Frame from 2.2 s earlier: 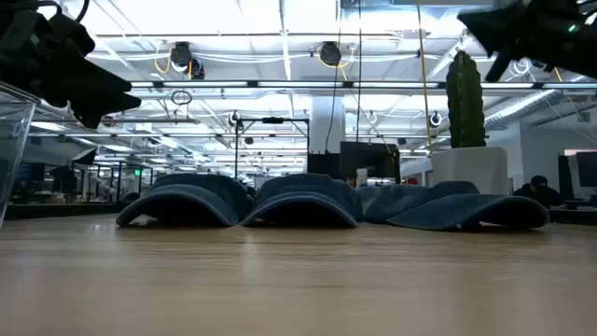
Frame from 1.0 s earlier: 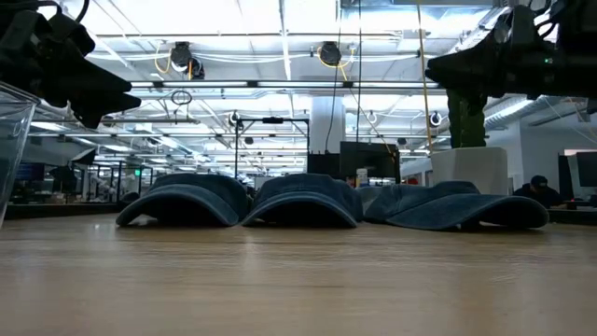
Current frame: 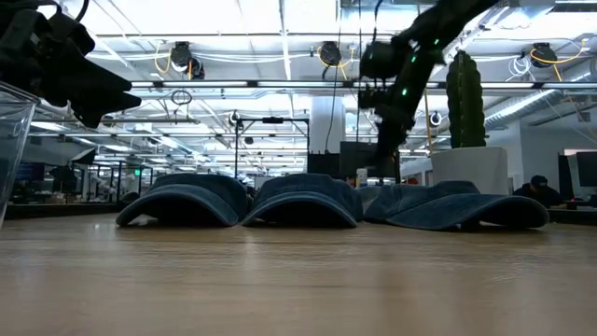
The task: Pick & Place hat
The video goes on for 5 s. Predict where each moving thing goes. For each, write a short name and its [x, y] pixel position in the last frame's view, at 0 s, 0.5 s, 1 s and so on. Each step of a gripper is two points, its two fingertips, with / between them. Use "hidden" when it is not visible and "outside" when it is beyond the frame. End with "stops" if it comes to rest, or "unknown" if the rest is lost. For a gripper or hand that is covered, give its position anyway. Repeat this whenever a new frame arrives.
gray baseball cap: [373, 201] [373, 201] [373, 201] [373, 201] [373, 201] [373, 201] [374, 198] [374, 168] [371, 106] [347, 62] [334, 49]
robot's right gripper: [381, 164]/[386, 163] [383, 191]/[388, 189] [387, 185]/[391, 184] [387, 181]/[389, 181] [388, 186]/[393, 185] [391, 186]/[394, 185] [399, 191]/[399, 191] [388, 146]/[388, 146] [376, 77]/[376, 77] [360, 33]/[360, 33] [346, 12]/[346, 12]

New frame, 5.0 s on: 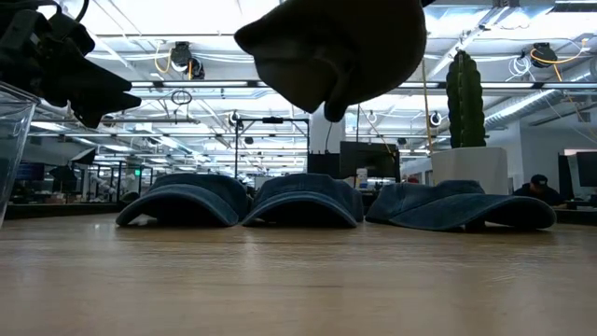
gray baseball cap: [334, 49] [323, 48] [318, 43] [315, 57] [311, 70] [311, 71] [312, 64] [312, 63] [298, 53] [278, 59] [264, 49]
robot's left gripper: [143, 103]/[132, 89] [148, 82]/[138, 65] [162, 71]/[153, 59] [188, 47]/[181, 21] [258, 43]/[259, 15] [277, 57]/[282, 32] [278, 52]/[283, 20] [281, 50]/[285, 27] [285, 39]/[285, 33] [259, 48]/[259, 47] outside
robot's right gripper: [346, 12]/[346, 12] [341, 18]/[341, 18] [336, 4]/[336, 4] [326, 35]/[326, 35] [317, 45]/[317, 45] [333, 34]/[333, 34] [327, 32]/[327, 32] [327, 36]/[327, 36] [322, 36]/[322, 36] [328, 29]/[335, 24] [329, 18]/[339, 16]

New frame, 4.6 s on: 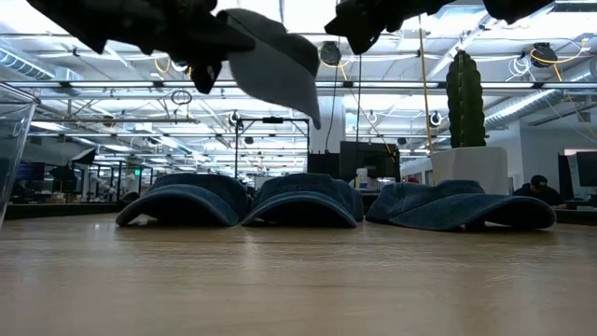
gray baseball cap: [273, 62] [261, 46] [250, 30] [242, 21] [239, 22] [240, 25] [256, 31] [307, 33] [303, 22] [275, 8] [265, 5]
robot's left gripper: [249, 46]/[249, 45] outside outside outside outside outside [186, 8]/[184, 7] [210, 4]/outside outside outside outside
robot's right gripper: [332, 32]/[341, 25] [322, 11]/[328, 14] outside outside outside outside outside outside outside outside outside

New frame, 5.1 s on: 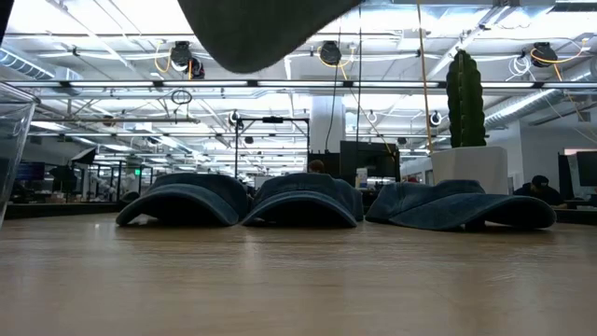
gray baseball cap: [265, 5] [289, 21] [283, 15] [282, 13] [278, 16] [243, 24] [169, 38] [143, 56] [90, 33] hidden hidden
robot's left gripper: outside outside outside [278, 18]/outside [290, 7]/outside outside outside outside outside outside outside
robot's right gripper: outside outside outside outside outside outside outside outside/[336, 1] outside outside/[364, 16] outside/[365, 15]

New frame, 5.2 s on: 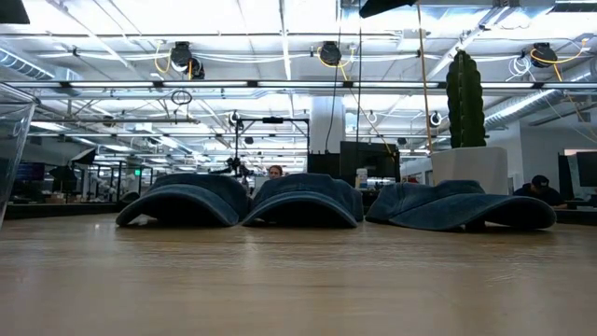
robot's right gripper: outside/[363, 13] outside/[357, 6] outside outside stops

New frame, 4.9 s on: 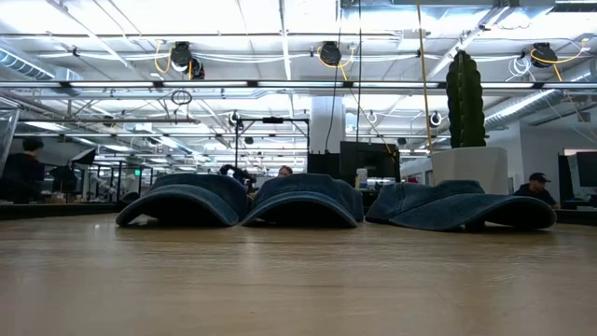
gray baseball cap: hidden [1, 145] [3, 161] stops
clear plastic bin: [5, 144] [7, 147] [16, 157] stops
robot's left gripper: outside outside outside outside outside outside outside [164, 2]/outside stops
robot's right gripper: outside outside outside outside [335, 45]/[343, 53] [326, 141]/[338, 145] [311, 172]/[324, 176] [313, 185]/[326, 188] [315, 186]/[328, 189] [310, 197]/[323, 200] [314, 198]/[319, 199]

